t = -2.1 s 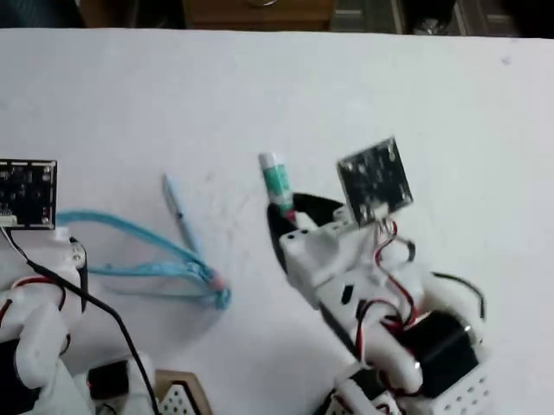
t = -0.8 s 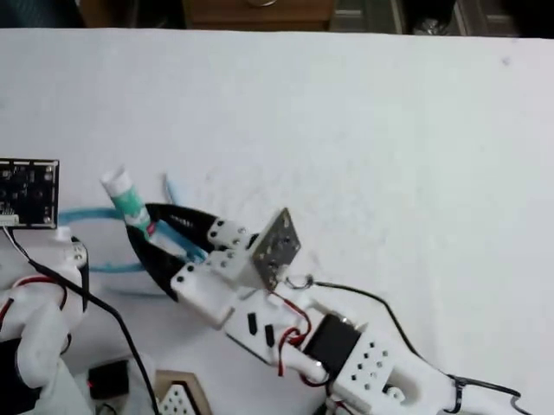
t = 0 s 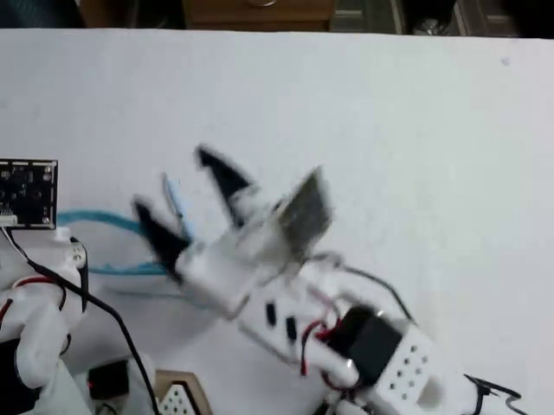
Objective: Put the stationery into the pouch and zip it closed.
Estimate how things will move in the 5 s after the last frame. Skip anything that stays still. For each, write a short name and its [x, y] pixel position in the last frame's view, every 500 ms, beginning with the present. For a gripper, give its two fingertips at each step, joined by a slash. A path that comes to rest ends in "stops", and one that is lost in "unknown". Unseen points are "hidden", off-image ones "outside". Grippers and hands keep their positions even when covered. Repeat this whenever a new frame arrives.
light blue pen: [184, 220] [184, 220] [192, 209] [205, 189] [218, 169] [245, 128] [278, 173] [284, 205] [244, 143] [197, 180] [151, 217]
right gripper: [136, 201]/[199, 147] [153, 202]/[198, 175] [172, 193]/[203, 178] [192, 175]/[213, 166] [212, 157]/[222, 154] [239, 107]/[254, 103] [270, 143]/[287, 139] [278, 183]/[296, 176] [243, 134]/[266, 119] [195, 177]/[228, 147] [147, 219]/[191, 174]

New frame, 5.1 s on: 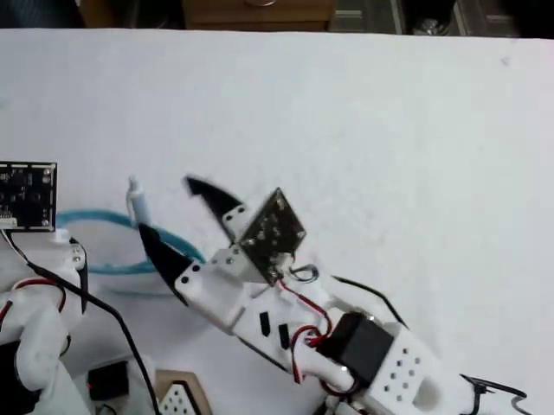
green and white glue stick: hidden hidden hidden hidden hidden hidden hidden [106, 226] [131, 227] hidden [158, 241]
light blue pen: [145, 222] hidden hidden hidden [124, 227] [116, 220] [121, 220] [158, 278] [145, 258] [142, 229] hidden
clear pouch with blue zipper: [141, 262] [141, 262] [141, 262] [141, 262] [149, 256] [147, 245] [143, 242] [136, 245] [154, 246] [164, 243] [173, 245]
left gripper: [53, 226]/[60, 229] [53, 226]/[60, 229] [53, 226]/[60, 229] [53, 226]/[60, 229] [70, 212]/[77, 215] [67, 198]/[76, 199] [73, 192]/[83, 193] [51, 197]/[61, 201] [72, 202]/[81, 203] [87, 206]/[96, 208] [98, 211]/[106, 213]
right gripper: [140, 225]/[186, 178] [124, 211]/[187, 156] [100, 205]/[160, 157] [76, 199]/[134, 157] [160, 197]/[210, 160] [193, 219]/[233, 183] [172, 238]/[206, 203] [156, 235]/[167, 224] [147, 208]/[156, 197] [163, 204]/[174, 193] [188, 194]/[249, 142]

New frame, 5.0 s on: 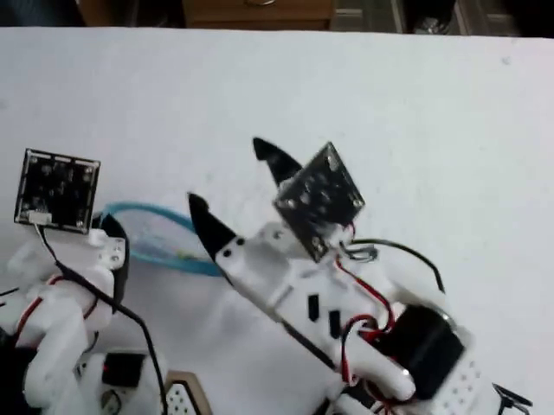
green and white glue stick: [158, 241] hidden hidden hidden [177, 252] hidden hidden hidden hidden hidden hidden
light blue pen: hidden [169, 247] [169, 248] [169, 248] [169, 248] [157, 243] [149, 238] [158, 234] [156, 235] [156, 225] hidden
clear pouch with blue zipper: [173, 245] [173, 239] [173, 241] [173, 242] [173, 243] [173, 234] [174, 225] [179, 219] [183, 225] [190, 217] [264, 257]
left gripper: [99, 212]/[106, 214] [98, 208]/[106, 210] [98, 207]/[105, 209] [97, 207]/[105, 208] [97, 206]/[105, 207] [96, 206]/[104, 207] [97, 206]/[105, 208] [103, 205]/[112, 208] [107, 203]/[116, 206] [110, 195]/[118, 198] [102, 189]/[145, 195]
right gripper: [190, 194]/[255, 138] [239, 247]/[270, 214] [242, 260]/[274, 226] [246, 273]/[277, 239] [249, 286]/[280, 252] [246, 260]/[283, 217] [247, 229]/[281, 188] [267, 183]/[275, 179] [320, 171]/[331, 168] [349, 150]/[358, 145] [376, 144]/[389, 138]

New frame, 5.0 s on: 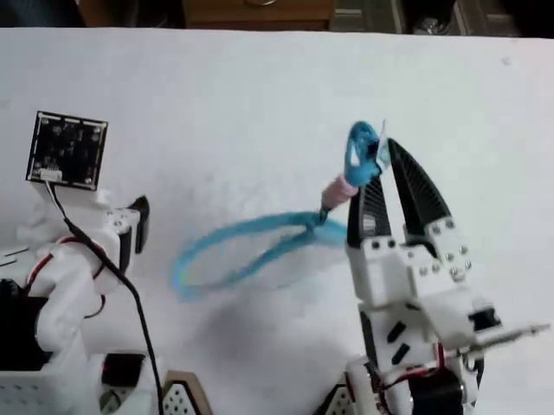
clear pouch with blue zipper: [264, 257] [260, 239] [257, 222] [253, 204] [250, 199] [248, 194] [242, 193] [233, 194] [229, 187] [235, 174] [239, 171]
left gripper: [102, 189]/[145, 195] [104, 188]/[153, 196] [105, 188]/[162, 197] [106, 187]/[171, 198] [153, 183]/[215, 200] [200, 180]/[259, 202] [221, 177]/[279, 202] [226, 176]/[281, 201] [204, 168]/[258, 188] [215, 162]/[257, 177] [230, 168]/[252, 177]
right gripper: [376, 144]/[389, 138] [336, 117]/[349, 111] [297, 90]/[309, 84] [257, 63]/[269, 57] [264, 65]/[276, 58] [271, 67]/[284, 59] [274, 70]/[287, 62] [274, 74]/[287, 67] [275, 77]/[287, 70] [264, 84]/[276, 77] [284, 83]/[296, 76]

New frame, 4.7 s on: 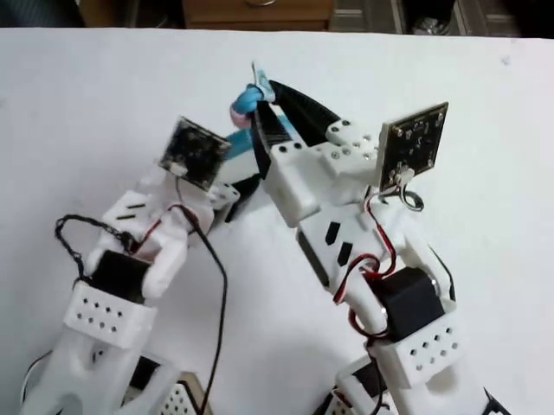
clear pouch with blue zipper: [238, 169] [239, 172] [231, 191] [221, 214] [212, 227] [208, 226] [202, 225] [189, 229] [180, 226] [172, 224] [169, 223]
left gripper: [224, 160]/[261, 174] [234, 174]/[246, 180] [221, 192]/[230, 196] [204, 211]/[213, 215] [192, 224]/[201, 227] [191, 224]/[200, 226] [188, 220]/[197, 222] [176, 214]/[185, 216] [166, 209]/[175, 211] [157, 205]/[166, 207] [153, 203]/[162, 205]
right gripper: [258, 88]/[270, 80] [301, 79]/[314, 73] [323, 86]/[335, 81] [339, 98]/[350, 92] [351, 107]/[360, 100] [330, 76]/[339, 70] [296, 68]/[307, 62] [293, 152]/[313, 142] [269, 164]/[302, 146] [246, 175]/[291, 150] [238, 167]/[285, 139]

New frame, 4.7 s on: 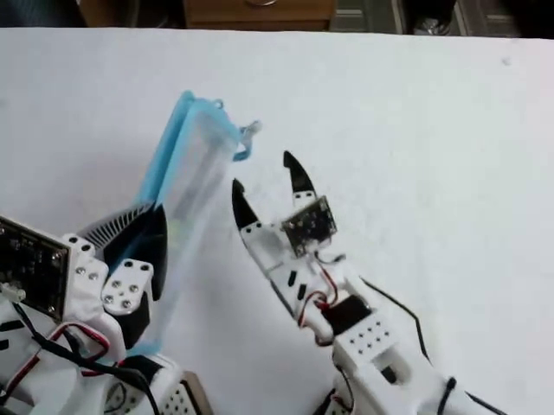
green and white glue stick: [176, 232] [176, 232] [175, 232] [172, 234] hidden [288, 227] [259, 234] [220, 245] [217, 248] [217, 257] [213, 259]
light blue pen: hidden hidden hidden hidden hidden hidden hidden hidden [182, 216] hidden [176, 233]
clear pouch with blue zipper: [169, 223] [169, 223] [168, 223] [165, 223] [189, 234] [245, 215] [253, 204] [225, 213] [209, 220] [200, 227] [209, 234]
left gripper: [153, 203]/[162, 205] [153, 203]/[162, 205] [153, 204]/[162, 205] [153, 205]/[161, 206] [154, 205]/[174, 211] [155, 206]/[191, 217] [154, 207]/[200, 221] [154, 208]/[205, 225] [155, 215]/[204, 232] [164, 221]/[211, 235] [160, 213]/[207, 230]
right gripper: [236, 180]/[287, 152] [238, 158]/[284, 130] [243, 132]/[280, 109] [251, 100]/[272, 90] [260, 39]/[273, 33] [248, 3]/[259, 0] [232, 1]/[243, 0] [223, 6]/[234, 2] [199, 18]/[209, 13] [177, 27]/[187, 21] [191, 42]/[202, 36]

